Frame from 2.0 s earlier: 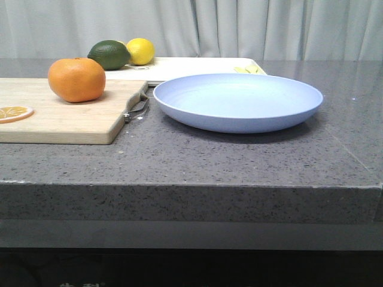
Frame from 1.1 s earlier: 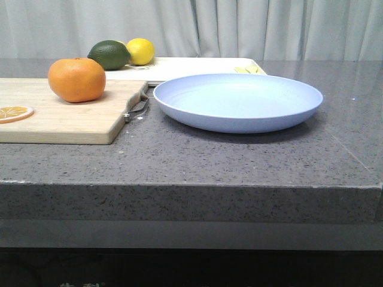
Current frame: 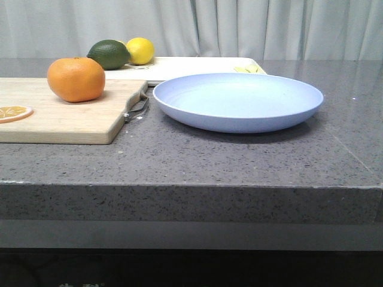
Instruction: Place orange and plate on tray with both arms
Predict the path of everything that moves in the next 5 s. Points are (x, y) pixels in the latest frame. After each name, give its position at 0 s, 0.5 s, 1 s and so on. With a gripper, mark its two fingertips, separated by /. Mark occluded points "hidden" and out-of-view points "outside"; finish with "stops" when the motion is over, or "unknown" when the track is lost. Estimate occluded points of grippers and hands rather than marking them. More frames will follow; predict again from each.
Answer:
whole orange: (77, 80) (77, 80) (77, 80) (77, 80) (77, 80) (76, 80) (76, 80) (75, 80) (86, 51) (168, 48) (227, 79)
robot's left gripper: outside outside outside outside outside (37, 49)/(86, 46) (104, 102)/(145, 104) (112, 135)/(152, 137) (117, 126)/(150, 127) (222, 76)/(260, 76) (268, 132)/(307, 138)

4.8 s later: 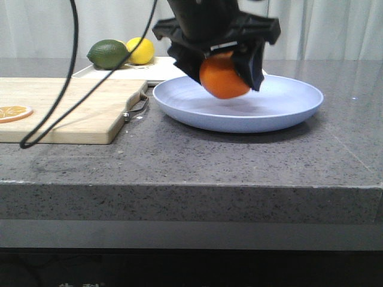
whole orange: (226, 75) (229, 85) stops
robot's left gripper: (266, 120)/(306, 125) (266, 131)/(311, 138) (265, 81)/(315, 83) (278, 88)/(278, 88) (208, 56)/(208, 56) (55, 82)/(55, 82) outside outside stops
robot's right gripper: outside outside outside outside outside outside outside outside outside (312, 76)/(342, 81) (298, 95)/(311, 99)

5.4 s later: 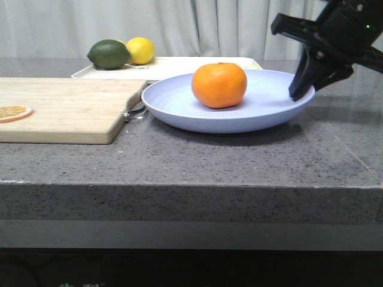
whole orange: (219, 85) (194, 51) (174, 24) (174, 40) (176, 49) (175, 55) stops
light blue plate: (228, 100) (204, 65) (177, 37) (176, 50) (178, 59) (178, 65) stops
robot's right gripper: (297, 89)/(303, 91) (267, 47)/(270, 49) (231, 36)/(233, 38) (228, 56)/(230, 58) (228, 65)/(230, 66) (224, 57)/(233, 66) outside outside outside outside outside

